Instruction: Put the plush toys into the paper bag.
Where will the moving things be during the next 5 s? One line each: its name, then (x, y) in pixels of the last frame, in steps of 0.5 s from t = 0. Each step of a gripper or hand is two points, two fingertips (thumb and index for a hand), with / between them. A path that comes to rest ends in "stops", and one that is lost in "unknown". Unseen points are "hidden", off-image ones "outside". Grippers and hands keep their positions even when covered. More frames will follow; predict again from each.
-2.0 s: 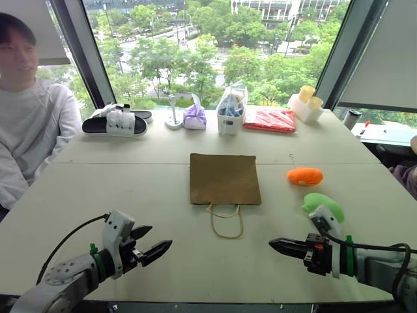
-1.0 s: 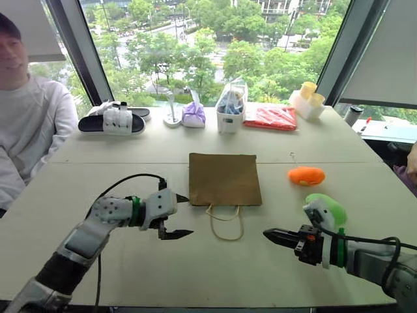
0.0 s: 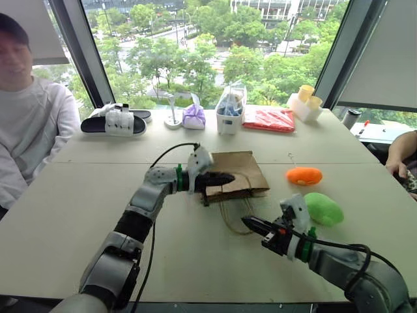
brown paper bag: (231, 177) (230, 175) (227, 177) (222, 177) (217, 182) (215, 181) (216, 181) (219, 183) (222, 186) stops
green plush toy: (323, 209) (313, 205) (312, 204) (312, 204) (312, 204) (313, 204) (313, 204) (313, 204) (313, 205) (287, 192) (257, 190)
orange plush toy: (304, 176) (294, 172) stops
left gripper: (235, 178)/(233, 176) (240, 166)/(238, 165) (245, 164)/(243, 163) (256, 157)/(253, 155) (249, 154)/(247, 152) (243, 151)/(241, 150) (244, 159)/(242, 158) (247, 165)/(245, 163) (250, 166)/(248, 164) (250, 163)/(248, 162) (254, 162)/(252, 160)
right gripper: (241, 219)/(243, 218) (233, 194)/(235, 193) (227, 187)/(230, 186) (221, 190)/(225, 187) (218, 190)/(222, 187) (222, 197)/(225, 194) (261, 191)/(273, 191) (306, 181)/(329, 180) (302, 206)/(317, 195) (283, 193)/(293, 185) (252, 190)/(260, 182)
human hand: (407, 177)/(391, 178) (398, 172)/(386, 177) (408, 174)/(398, 182) (415, 177)/(411, 182) (416, 178)/(414, 183) (416, 179)/(409, 186) (404, 176)/(393, 182) (397, 175)/(386, 179) (403, 181)/(392, 184) (414, 180)/(404, 187) (411, 179)/(401, 185)

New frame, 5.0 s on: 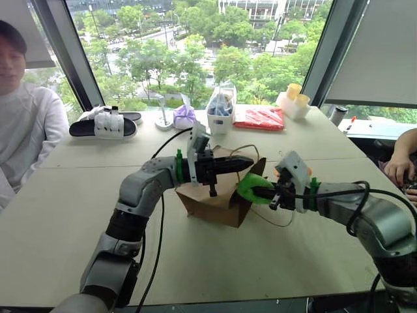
green plush toy: (257, 190) (240, 188) (233, 190) (233, 190) (234, 191) (235, 191) (234, 189) (234, 188) (235, 189) (232, 190) (227, 187)
orange plush toy: (294, 172) (296, 173) (294, 172) (294, 172) (298, 171) (312, 130) (290, 158) (309, 140) (302, 158) (266, 176) (243, 175)
left gripper: (254, 162)/(252, 160) (251, 154)/(250, 153) (245, 146)/(243, 145) (243, 147)/(241, 146) (242, 149)/(240, 147) (242, 145)/(240, 144) (240, 142)/(238, 140) (240, 142)/(238, 140) (241, 143)/(239, 142) (244, 143)/(242, 142) (241, 134)/(239, 133)
right gripper: (252, 190)/(260, 182) (233, 192)/(240, 177) (238, 177)/(261, 163) (283, 161)/(305, 156) (288, 171)/(302, 164) (311, 129)/(319, 125) (294, 155)/(300, 152) (314, 137)/(319, 135) (309, 155)/(313, 153) (269, 173)/(275, 170) (241, 176)/(251, 170)
human hand: (411, 179)/(401, 185) (402, 180)/(391, 183) (401, 180)/(389, 182) (406, 179)/(396, 183) (416, 181)/(410, 186) outside outside (416, 175)/(413, 181) (416, 185)/(408, 192) (407, 182)/(395, 186) (409, 182)/(399, 185)

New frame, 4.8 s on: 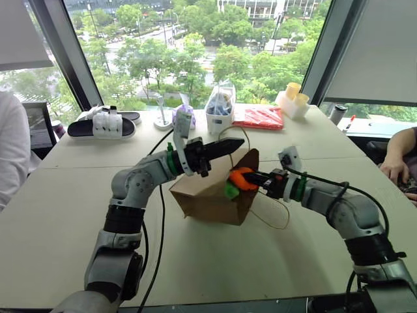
brown paper bag: (216, 187) (218, 182) (219, 179) (220, 181) (221, 183) (240, 183) (243, 192) (240, 196) (235, 193) (231, 191) (233, 191)
green plush toy: (227, 190) (226, 183) (226, 180) (228, 182) (229, 184) (244, 183) (245, 194) (241, 199) (235, 194) (231, 191) (231, 191)
orange plush toy: (244, 179) (240, 171) (239, 167) (241, 170) (242, 172) (255, 168) (255, 176) (251, 180) (242, 177) (234, 174) (233, 174)
left gripper: (244, 140)/(242, 139) (237, 126)/(235, 125) (232, 118)/(230, 117) (235, 122)/(233, 121) (238, 125)/(236, 124) (241, 122)/(239, 121) (232, 134)/(230, 133) (215, 149)/(209, 146) (198, 160)/(188, 156) (201, 192)/(189, 181) (228, 221)/(214, 199)
right gripper: (242, 176)/(250, 171) (240, 176)/(254, 167) (252, 173)/(267, 165) (276, 186)/(285, 182) (283, 194)/(287, 194) (308, 159)/(311, 159) (295, 161)/(298, 160) (280, 196)/(282, 194) (265, 216)/(267, 214) (258, 211)/(260, 210) (240, 207)/(242, 205)
human hand: (406, 182)/(394, 185) (412, 182)/(405, 185) (416, 183)/(413, 187) (415, 182)/(407, 187) (413, 178)/(400, 184) (404, 175)/(392, 180) (408, 176)/(394, 181) (405, 175)/(391, 179) (403, 176)/(389, 178) stops

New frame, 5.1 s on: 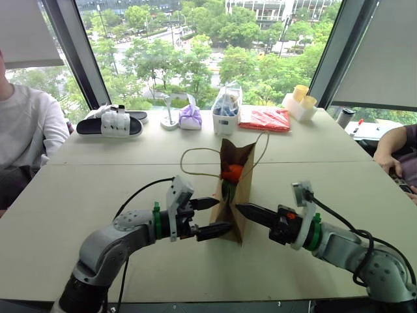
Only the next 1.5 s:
brown paper bag: (233, 190) (235, 190) (259, 195) (272, 193)
left gripper: (233, 226)/(220, 202) (248, 221)/(226, 194) (243, 204)/(233, 194) (245, 189)/(240, 186)
right gripper: (235, 206)/(237, 204) (229, 201)/(231, 200) (248, 194)/(250, 193) (261, 194)/(263, 193)

